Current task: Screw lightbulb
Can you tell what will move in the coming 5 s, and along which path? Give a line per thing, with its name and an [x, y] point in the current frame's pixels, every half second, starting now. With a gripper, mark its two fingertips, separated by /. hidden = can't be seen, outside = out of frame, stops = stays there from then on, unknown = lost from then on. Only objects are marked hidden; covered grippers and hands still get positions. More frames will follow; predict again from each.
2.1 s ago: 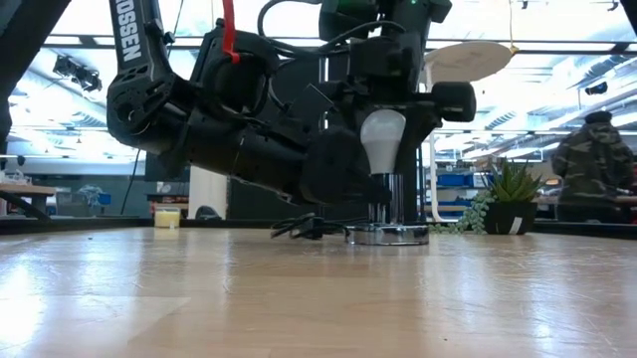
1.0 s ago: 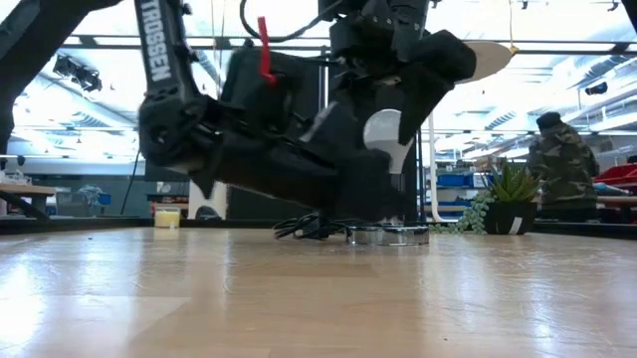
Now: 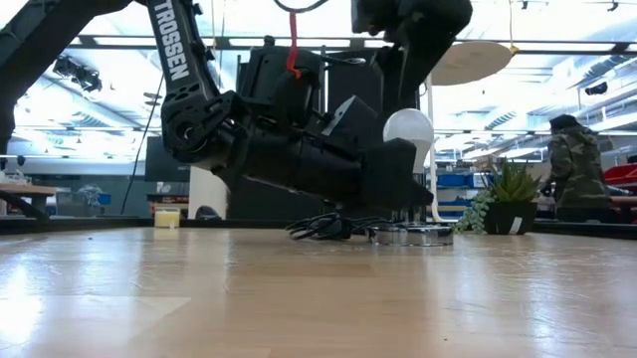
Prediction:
robot's right gripper: [402, 100]/[383, 114] [409, 123]/[399, 134] [397, 154]/[401, 161] [395, 156]/[399, 161] [414, 155]/[389, 157] [423, 164]/[380, 153] [431, 163]/[382, 153] [407, 154]/[407, 162] [393, 154]/[410, 162] [400, 154]/[398, 159] [416, 161]/[377, 149]

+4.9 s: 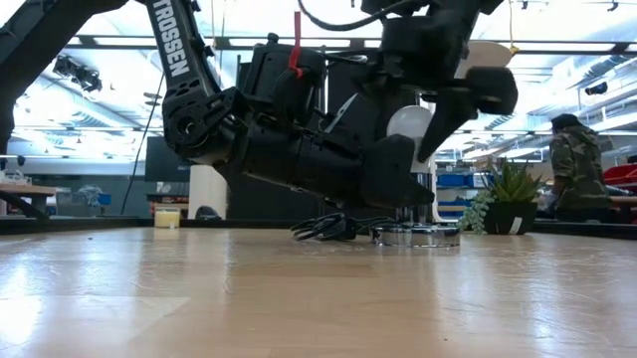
robot's right gripper: [415, 160]/[377, 150] [417, 147]/[366, 136] [389, 139]/[399, 145] [401, 144]/[421, 155] [402, 146]/[408, 152] [426, 150]/[390, 146] [431, 153]/[384, 143] [423, 132]/[375, 125] [431, 101]/[389, 103] [428, 115]/[396, 121] [445, 114]/[419, 120]

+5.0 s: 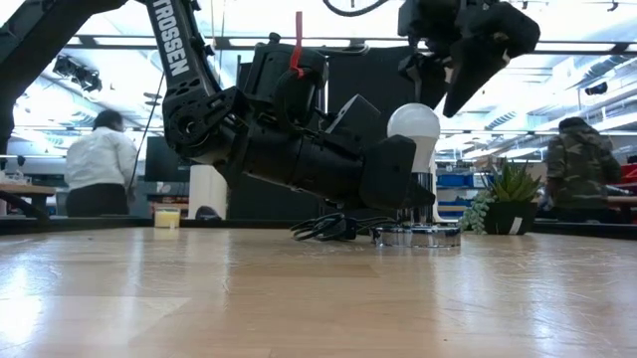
robot's right gripper: [445, 114]/[419, 120] [449, 116]/[427, 120] [470, 131]/[449, 140] [429, 157]/[420, 162] [406, 156]/[403, 160] [427, 170]/[424, 168] [447, 158]/[439, 163] [424, 171]/[423, 166] [432, 165]/[424, 165] [426, 169]/[424, 156] [444, 151]/[435, 149]

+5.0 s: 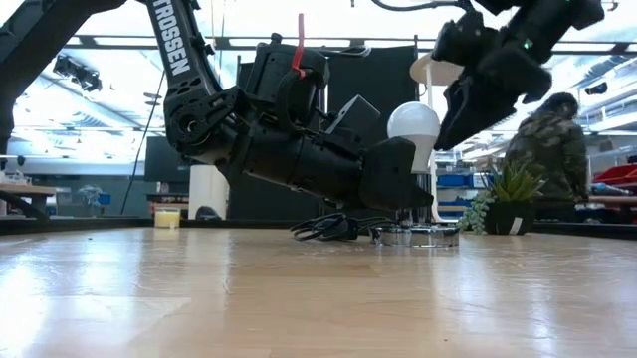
white light bulb: [414, 139] [414, 139] [414, 139] [406, 148] [409, 181] [439, 215] [450, 218] [451, 218] [451, 218] [451, 218] [446, 218]
chrome lamp base with socket: [415, 213] [415, 213] [415, 213] [415, 213] [415, 213] [404, 212] [390, 212] [385, 212] stops
black power cord: [329, 227] [329, 227] [329, 227] [329, 227] [331, 227] [324, 227] [313, 227] stops
robot's left gripper: [411, 214]/[428, 215] [411, 214]/[428, 214] [411, 214]/[428, 214] [411, 214]/[428, 214] [411, 214]/[428, 214] [393, 223]/[415, 225] [379, 220]/[402, 225] [376, 191]/[396, 193] [355, 164]/[373, 165] [341, 102]/[359, 103] [340, 101]/[358, 102]
robot's right gripper: [444, 151]/[435, 149] [427, 163]/[420, 162] [438, 171]/[434, 159] [418, 156]/[410, 155] [450, 185]/[442, 171] [428, 179]/[437, 174] [426, 180]/[443, 179] [412, 163]/[429, 164] [430, 178]/[449, 177] [420, 187]/[438, 183] [429, 208]/[448, 207]

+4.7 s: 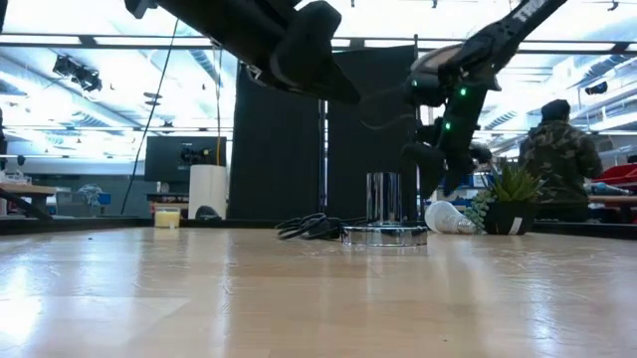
white light bulb: [451, 218] [442, 218] stops
robot's left gripper: [341, 100]/[359, 101] [340, 101]/[358, 103] [342, 86]/[359, 88] [302, 62]/[312, 57] [215, 41]/[200, 15] [150, 19]/outside [117, 11]/[109, 4] [105, 15]/[105, 15] [120, 16]/[118, 15] [120, 16]/[118, 14] [96, 126]/[95, 125]
robot's right gripper: [425, 197]/[444, 193] [425, 208]/[443, 208] [417, 199]/[432, 199] [432, 134]/[439, 145] [503, 80]/[476, 99] [561, 51]/[517, 79] [592, 68]/[542, 94] [605, 83]/[560, 104] [566, 94]/[561, 97] [570, 89]/[557, 98] [572, 64]/[559, 73]

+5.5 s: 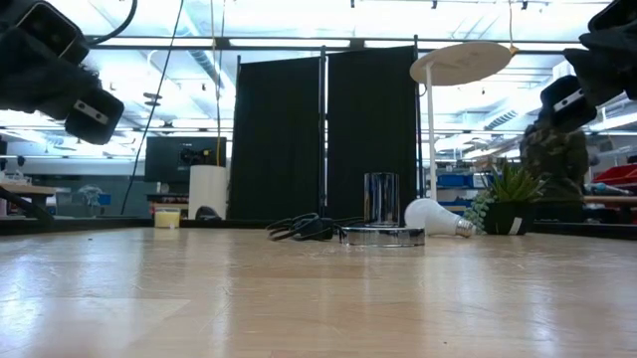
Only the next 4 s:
robot's left gripper: [91, 88]/[89, 86] [107, 56]/[105, 54] [126, 65]/[124, 64] [127, 57]/[125, 56] [127, 47]/[126, 46] stops

